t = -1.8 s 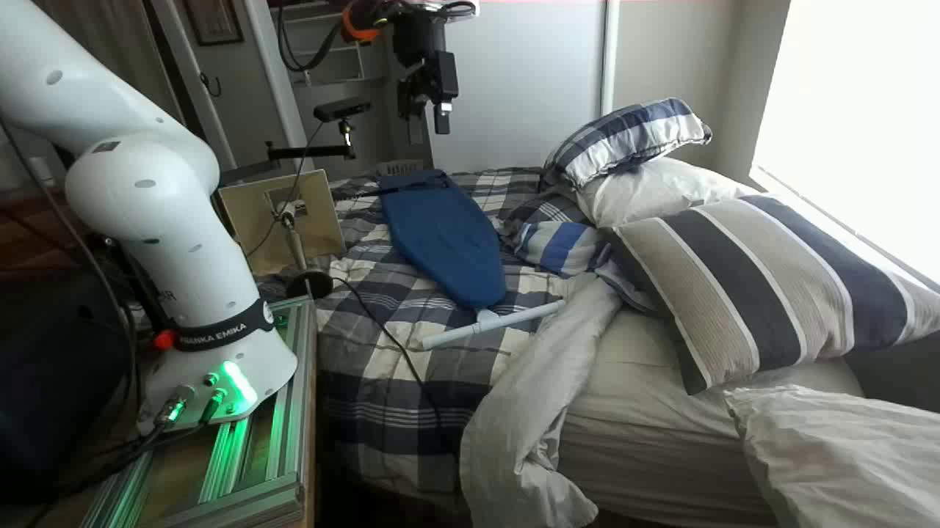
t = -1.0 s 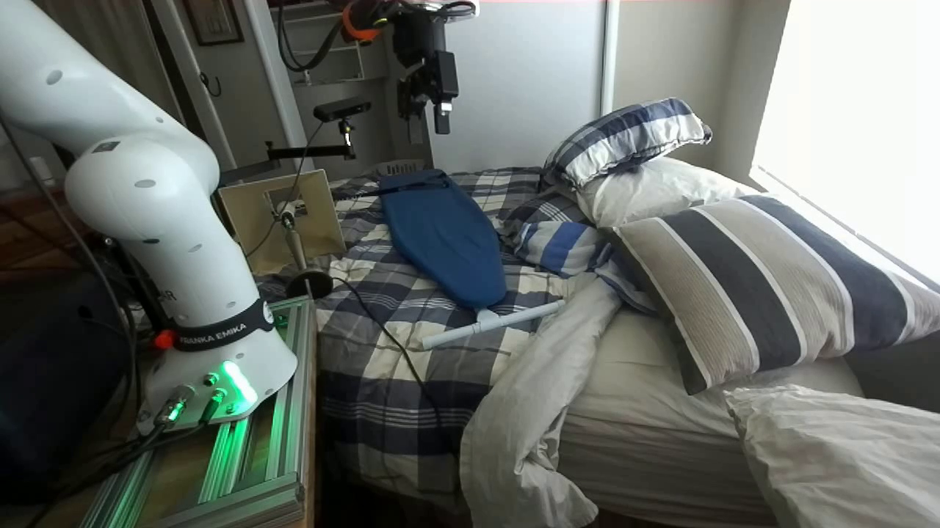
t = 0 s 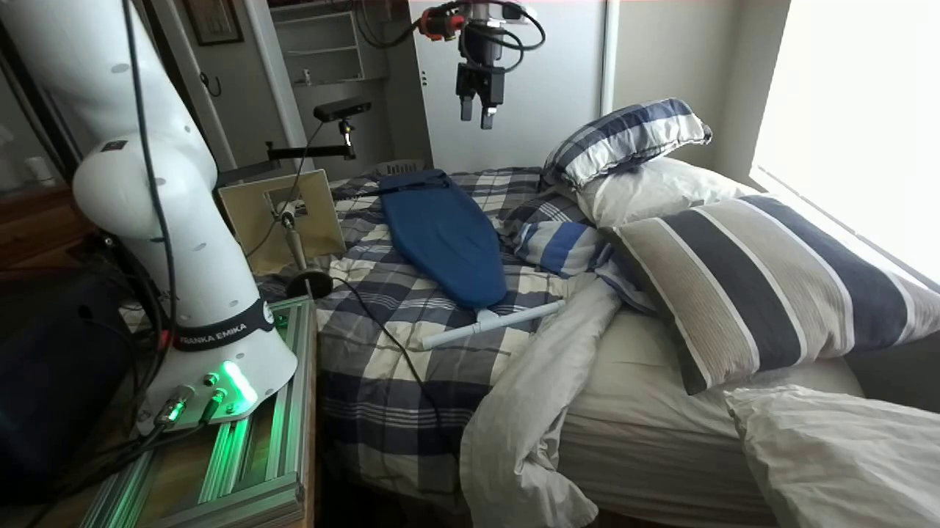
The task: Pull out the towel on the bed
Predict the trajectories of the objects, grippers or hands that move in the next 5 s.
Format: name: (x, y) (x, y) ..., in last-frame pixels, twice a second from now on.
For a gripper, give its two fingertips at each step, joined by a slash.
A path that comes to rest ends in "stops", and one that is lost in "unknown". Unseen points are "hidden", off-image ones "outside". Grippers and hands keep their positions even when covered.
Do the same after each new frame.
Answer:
gripper: (487, 128)/(468, 121) (504, 154)/(499, 143) (509, 157)/(506, 145) (509, 156)/(506, 144) (509, 156)/(506, 145) (509, 166)/(514, 155) (511, 194)/(525, 186) (526, 214)/(538, 205) (533, 222)/(545, 213) stops

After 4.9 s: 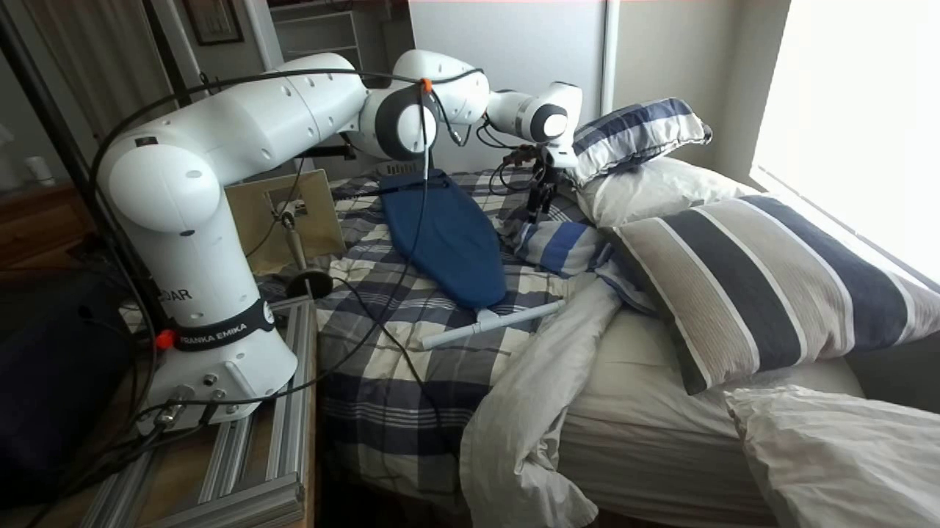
blue and white striped towel: (585, 260) (585, 260) (585, 260) (585, 261) (585, 260) (586, 257) (583, 245) (575, 247) (568, 249) (560, 250) (555, 249)
gripper: (533, 223)/(545, 213) (541, 228)/(553, 217) (549, 235)/(560, 220) (542, 246)/(551, 236) (554, 243)/(558, 238) (557, 232)/(558, 231) (556, 205)/(557, 204) (542, 210)/(543, 209) (523, 222)/(524, 221) (497, 228)/(499, 227) (494, 227)/(495, 226)

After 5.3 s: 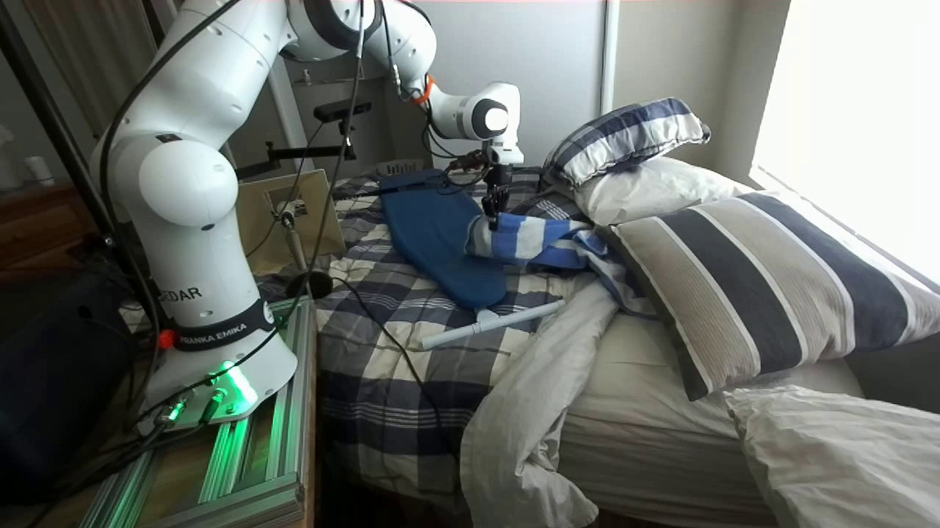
blue and white striped towel: (554, 249) (542, 248) (529, 246) (520, 242) (515, 235) (507, 230) (494, 227) (487, 223) (480, 219) (467, 213) (456, 207)
gripper: (494, 229)/(496, 228) (453, 227)/(454, 227) (418, 213)/(420, 213) (417, 203)/(420, 204) (414, 191)/(417, 191) (408, 172)/(411, 172) (385, 159)/(389, 159) (389, 153)/(392, 153) (381, 132)/(385, 132) (356, 107)/(361, 106) (342, 91)/(346, 90)

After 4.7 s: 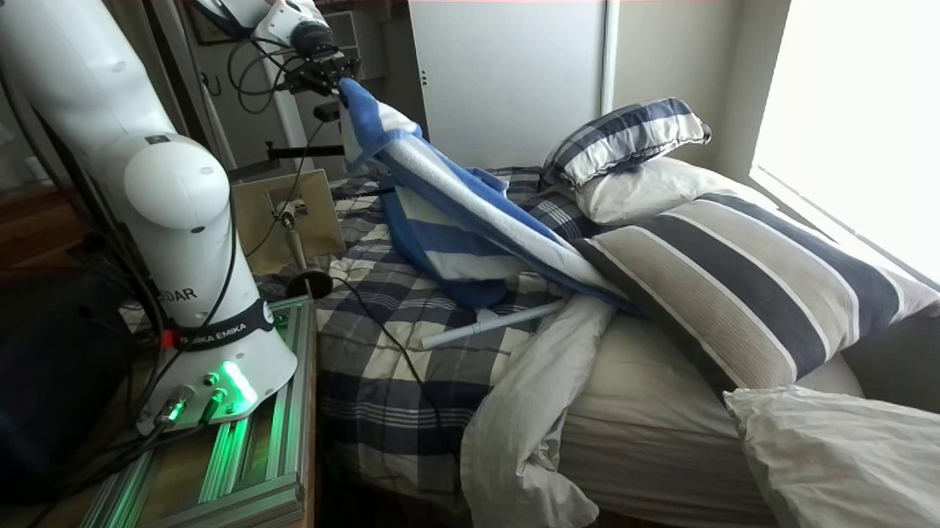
blue and white striped towel: (463, 211) (453, 204) (450, 195) (449, 195) (449, 202) (449, 209) (438, 206) (425, 202) (419, 199) (419, 204) (428, 223)
gripper: (351, 102)/(355, 101) (339, 82)/(343, 81) (334, 55)/(338, 53) (335, 55)/(338, 53) (342, 71)/(345, 70) (338, 85)/(340, 84) (302, 90)/(305, 90) (278, 76)/(282, 76) (269, 61)/(273, 61) (291, 58)/(295, 57) (324, 70)/(329, 69)

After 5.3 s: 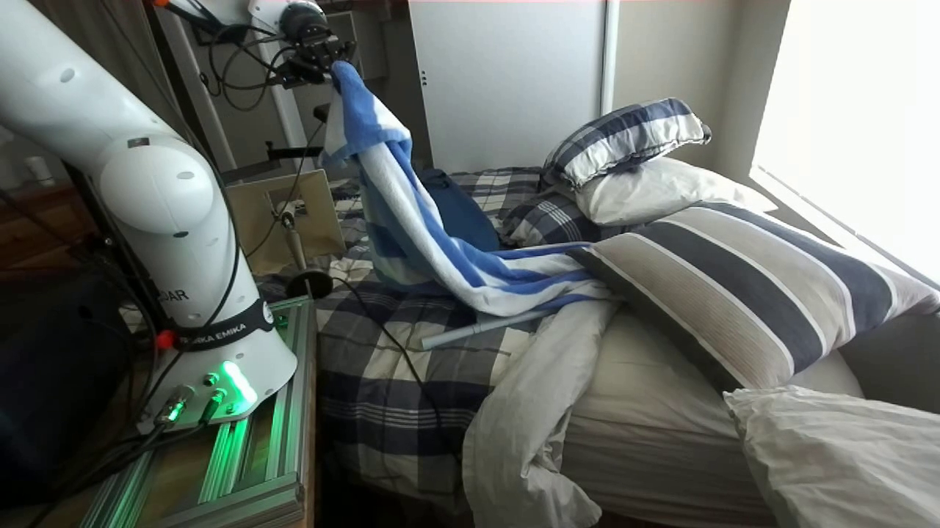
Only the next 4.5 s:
blue and white striped towel: (435, 236) (442, 245) (445, 247) (465, 262) (473, 274) (480, 282) stops
gripper: (344, 86)/(349, 84) (368, 107)/(373, 106) (376, 110)/(380, 108) (431, 143)/(434, 141) (433, 185)/(435, 184) (437, 221)/(439, 219) (435, 236)/(443, 231) (421, 219)/(448, 212) (402, 225)/(439, 221) (402, 226)/(439, 221)

